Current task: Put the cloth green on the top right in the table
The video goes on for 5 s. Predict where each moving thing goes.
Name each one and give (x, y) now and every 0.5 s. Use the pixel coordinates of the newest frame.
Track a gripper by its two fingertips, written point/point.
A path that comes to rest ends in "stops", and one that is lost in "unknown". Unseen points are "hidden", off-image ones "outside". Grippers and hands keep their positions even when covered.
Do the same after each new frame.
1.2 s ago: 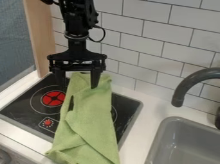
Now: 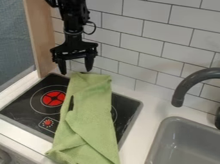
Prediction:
green cloth: (88, 123) (88, 123) (88, 123) (87, 123) (87, 123) (87, 123) (87, 123) (87, 124) (87, 129) (88, 132) (88, 133)
black robot gripper: (64, 74)/(89, 71) (57, 75)/(80, 72) (57, 79)/(80, 77) (62, 81)/(80, 81) (66, 80)/(77, 80) (69, 80)/(74, 80) (69, 80)/(74, 80) (68, 81)/(74, 81) (63, 100)/(71, 102) (60, 115)/(68, 116) (57, 123)/(70, 124)

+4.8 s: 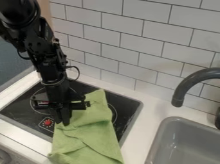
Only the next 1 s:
black robot gripper: (59, 123)/(66, 125) (54, 122)/(75, 123) (55, 112)/(82, 112)

